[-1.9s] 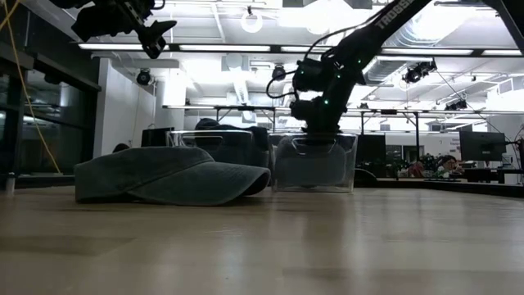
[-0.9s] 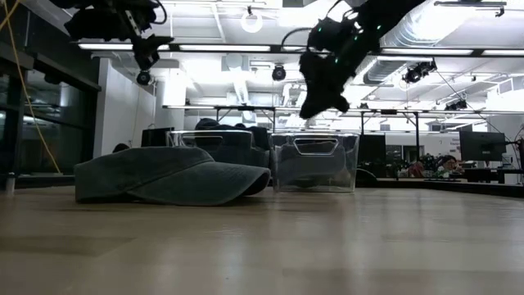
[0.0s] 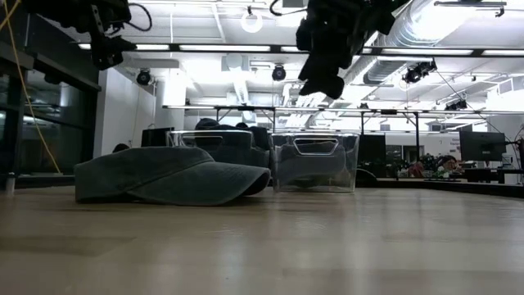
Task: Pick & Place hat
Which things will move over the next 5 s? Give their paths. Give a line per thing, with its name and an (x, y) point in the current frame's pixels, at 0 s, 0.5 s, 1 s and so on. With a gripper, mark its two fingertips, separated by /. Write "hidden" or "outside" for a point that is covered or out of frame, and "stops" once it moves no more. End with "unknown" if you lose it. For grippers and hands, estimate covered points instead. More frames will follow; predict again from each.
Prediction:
grey-green baseball cap: (170, 175) (170, 175) (170, 175) (170, 175) (170, 175) (172, 176) (177, 175) (177, 175) (185, 175) (191, 175) (198, 175)
robot's left gripper: (134, 44)/(127, 10) (144, 47)/(139, 14) (134, 66)/(139, 38) (95, 99)/(110, 65) (65, 159)/(94, 128) (61, 179)/(94, 147) (79, 189)/(111, 155) (93, 179)/(121, 143) (113, 171)/(140, 134) (126, 172)/(151, 135) (138, 190)/(164, 154)
robot's right gripper: (299, 79)/(299, 94) (293, 68)/(291, 83) (297, 53)/(294, 69) (309, 21)/(304, 39) stops

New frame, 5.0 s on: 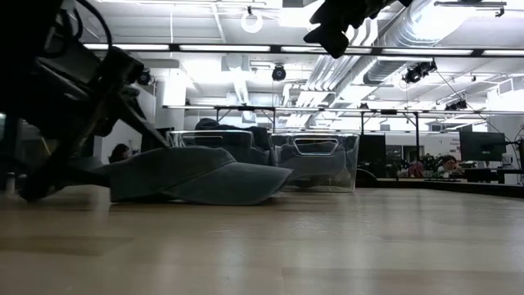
grey-green baseball cap: (198, 175) (203, 175) (209, 164) (216, 133) (212, 88) (168, 51) (120, 48) (105, 56) (104, 58) (100, 60) (100, 61)
robot's left gripper: (138, 190)/(164, 154) (162, 174)/(172, 160) (174, 151)/(174, 151) (177, 78)/(177, 78) (189, 8)/(189, 8) outside outside outside outside outside outside
robot's right gripper: (309, 20)/(303, 37) (309, 20)/(304, 37) (309, 19)/(304, 37) (312, 11)/(305, 30) outside/(299, 18) outside/(294, 6) outside/(276, 13) (264, 5)/(249, 19) (229, 13)/(217, 26) (213, 17)/(200, 29) (209, 23)/(191, 38)

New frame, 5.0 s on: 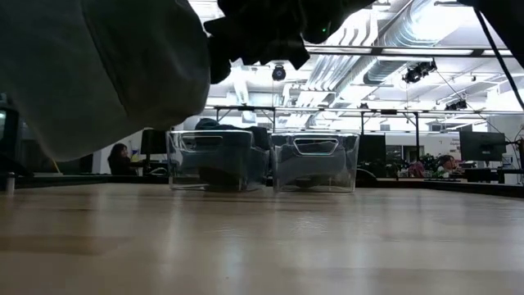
grey-green baseball cap: (100, 61) (113, 69) (120, 70) (123, 76) (127, 81) (147, 95) (190, 117) (232, 99) (267, 70) (297, 46) (324, 25)
robot's left gripper: outside outside outside outside outside (122, 6)/outside (140, 4)/outside (139, 19)/outside (138, 37)/(134, 6) (141, 43)/(132, 12) (144, 44)/(133, 12)
robot's right gripper: (209, 23)/(191, 38) outside/(181, 15) outside/(179, 2) outside (188, 1)/(188, 1) (186, 3)/(186, 3) (196, 33)/(196, 33) (223, 31)/(223, 31) (252, 6)/(252, 6) outside outside

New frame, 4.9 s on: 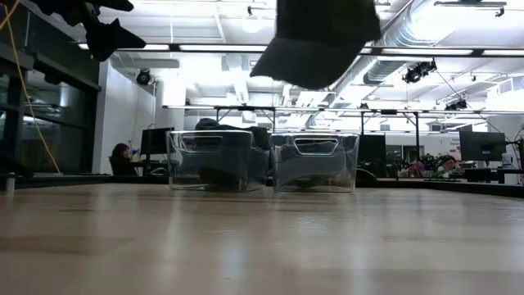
grey-green baseball cap: (319, 29) (336, 14) (328, 29) (318, 47) (308, 64) (305, 84) (306, 108) (310, 130) (311, 138) stops
robot's right gripper: outside outside outside (304, 26)/(304, 26) (295, 43)/(295, 43) (295, 59)/(295, 59) (296, 86)/(296, 86) (296, 108)/(296, 108) (290, 119)/(290, 119) (285, 116)/(285, 116) (284, 114)/(283, 114)

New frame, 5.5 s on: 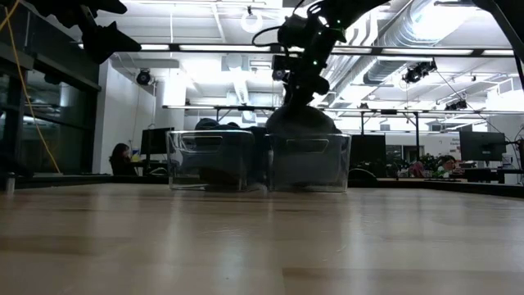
robot's left gripper: (139, 47)/(126, 14) (138, 48)/(126, 15) (136, 51)/(124, 18) (136, 51)/(124, 19) (137, 51)/(124, 20) (137, 51)/(124, 20) (137, 52)/(124, 20) (135, 54)/(122, 23) stops
robot's right gripper: (285, 118)/(281, 115) (283, 117)/(280, 113) (285, 91)/(284, 90) (310, 92)/(312, 93) (333, 102)/(333, 102) (332, 137)/(332, 137) (323, 157)/(323, 157) (325, 149)/(325, 149) (314, 116)/(314, 116) (272, 101)/(272, 101) (267, 118)/(267, 118)

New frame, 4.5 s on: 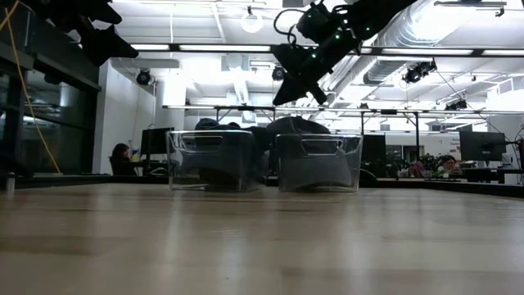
robot's left gripper: (136, 53)/(122, 24) (135, 53)/(121, 23) (131, 59)/(117, 30) (129, 61)/(117, 30) (133, 49)/(127, 20) (128, 63)/(126, 36) (141, 90)/(137, 63) (142, 102)/(135, 77) (141, 112)/(133, 93) (143, 111)/(134, 97) (144, 111)/(136, 98)
robot's right gripper: (273, 102)/(273, 102) (270, 121)/(270, 121) (295, 153)/(295, 153) (282, 137)/(282, 137) (279, 92)/(279, 92) (310, 63)/(310, 63) (367, 39)/(367, 39) (388, 40)/(388, 40) (389, 63)/(389, 63) (397, 88)/(397, 88) (400, 105)/(400, 105)

